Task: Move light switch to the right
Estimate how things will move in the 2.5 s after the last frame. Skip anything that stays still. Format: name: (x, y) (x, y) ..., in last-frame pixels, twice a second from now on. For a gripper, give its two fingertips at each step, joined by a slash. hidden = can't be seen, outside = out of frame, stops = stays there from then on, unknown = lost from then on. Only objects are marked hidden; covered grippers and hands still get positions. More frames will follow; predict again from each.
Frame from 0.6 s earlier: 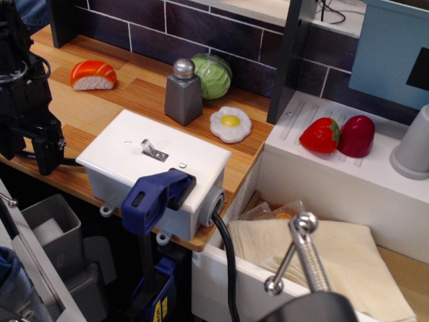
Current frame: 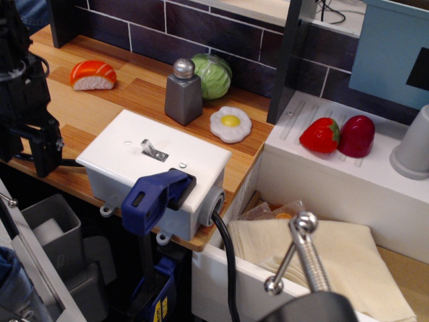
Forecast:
black robot gripper: (7, 160)/(42, 175) (18, 117)/(56, 132) (75, 117)/(117, 129) (117, 135)/(161, 145) (135, 156)/(179, 168) (139, 157)/(186, 168)

